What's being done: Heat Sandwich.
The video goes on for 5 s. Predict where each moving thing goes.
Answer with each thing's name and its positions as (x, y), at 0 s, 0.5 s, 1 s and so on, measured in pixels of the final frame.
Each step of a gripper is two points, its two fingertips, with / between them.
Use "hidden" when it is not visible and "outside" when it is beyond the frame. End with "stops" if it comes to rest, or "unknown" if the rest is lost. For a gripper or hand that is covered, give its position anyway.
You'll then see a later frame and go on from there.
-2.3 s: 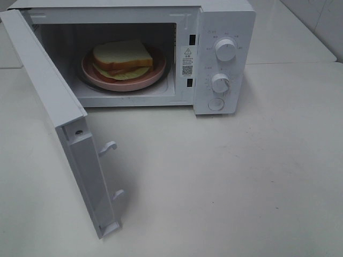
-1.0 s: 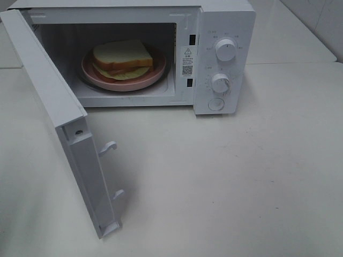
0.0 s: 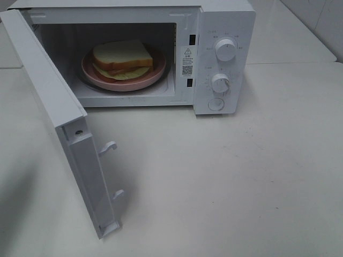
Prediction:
white microwave door: (60, 121) (63, 119) (68, 117) (80, 103) (96, 83) (106, 67) (107, 65) stops
left gripper: outside outside (40, 97)/(42, 100) (59, 91)/(62, 93) (91, 80)/(96, 82) (121, 74)/(127, 76) (142, 75)/(146, 78) (152, 72)/(156, 76) (155, 70)/(159, 75) (158, 69)/(162, 73) (149, 67)/(153, 71)

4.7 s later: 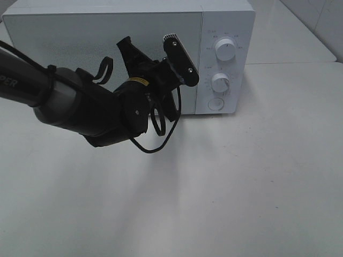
left gripper: (160, 68)/(163, 72) (142, 66)/(146, 70) (128, 66)/(132, 69) (122, 73)/(127, 76) (66, 79)/(71, 82) (3, 80)/(7, 84) outside outside outside outside outside

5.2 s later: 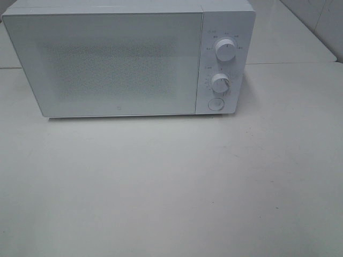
right gripper: outside outside outside outside outside outside outside (300, 73)/(303, 67) (279, 57)/(282, 51) (235, 65)/(248, 59) (208, 85)/(232, 79)

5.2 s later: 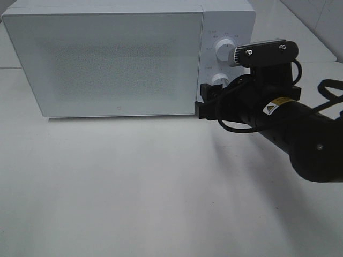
right gripper: (203, 90)/(229, 86) (202, 79)/(230, 77) (204, 88)/(232, 86) (200, 77)/(228, 75) (199, 78)/(228, 77) (199, 85)/(228, 84) (199, 92)/(228, 90) (199, 92)/(228, 90) (198, 88)/(227, 87) (203, 88)/(228, 86) (211, 85)/(229, 84)

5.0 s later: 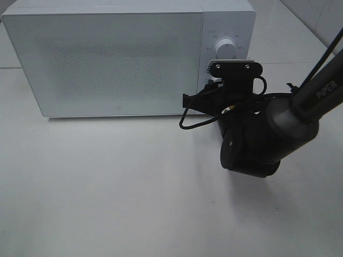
right gripper: (211, 85)/(229, 84) (213, 78)/(227, 89) (221, 74)/(220, 93) (223, 75)/(217, 92) (223, 72)/(216, 94) (220, 63)/(211, 99) (220, 67)/(221, 99) (224, 76)/(242, 84) (228, 83)/(254, 81) (232, 89)/(260, 86) (236, 95)/(265, 91)

